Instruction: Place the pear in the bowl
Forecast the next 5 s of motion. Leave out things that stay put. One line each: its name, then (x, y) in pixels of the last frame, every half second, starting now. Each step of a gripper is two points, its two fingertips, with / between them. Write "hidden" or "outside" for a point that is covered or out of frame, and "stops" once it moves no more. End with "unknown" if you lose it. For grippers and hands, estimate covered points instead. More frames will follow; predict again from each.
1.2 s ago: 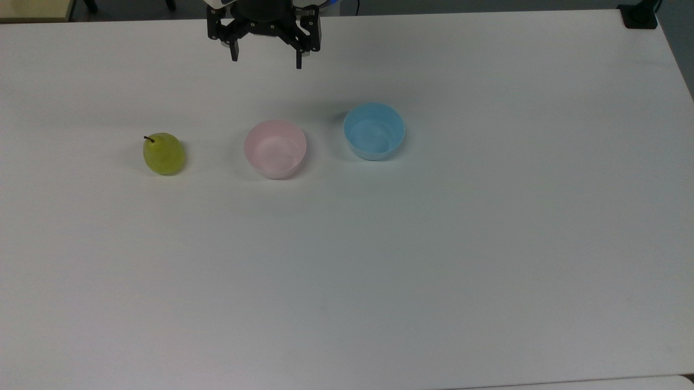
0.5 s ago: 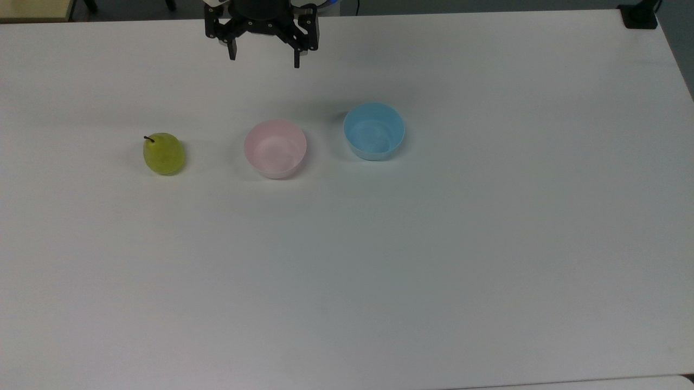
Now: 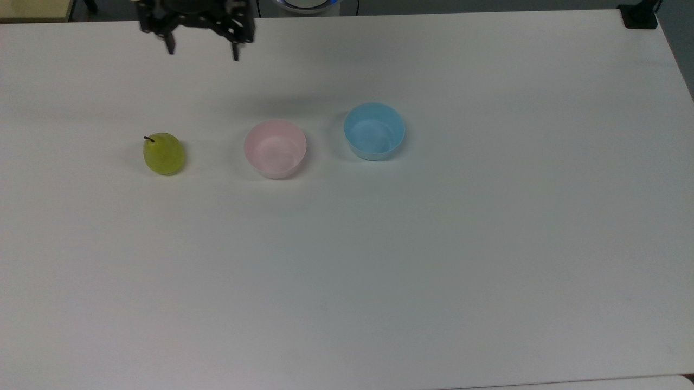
green pear: (164, 154) (164, 154) (164, 154) (162, 154) (160, 155) (148, 137) (160, 109) (214, 89) (268, 106) (279, 138) (280, 151)
gripper: (175, 43)/(235, 43) (124, 76)/(182, 73) (136, 138)/(187, 133) (142, 156)/(191, 152) (147, 160)/(184, 156) (133, 153)/(170, 148) (130, 109)/(170, 104) (207, 79)/(248, 74) (254, 92)/(293, 88) (266, 125)/(302, 121) (270, 139)/(305, 135)

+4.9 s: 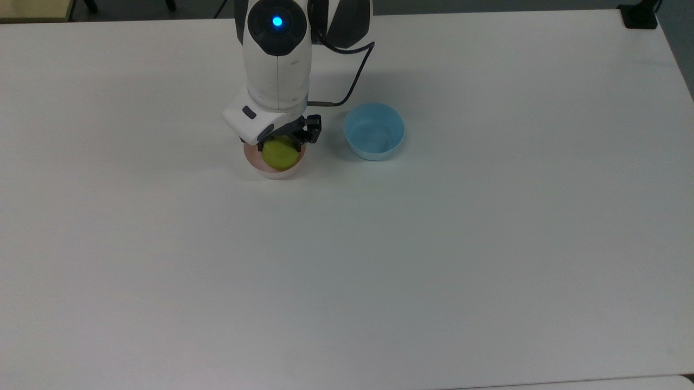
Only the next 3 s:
gripper: (270, 138)/(305, 134) (268, 141)/(305, 137) (261, 135)/(308, 132) (239, 82)/(294, 81) (216, 29)/(277, 29) (208, 15)/(271, 16) (204, 11)/(267, 11)

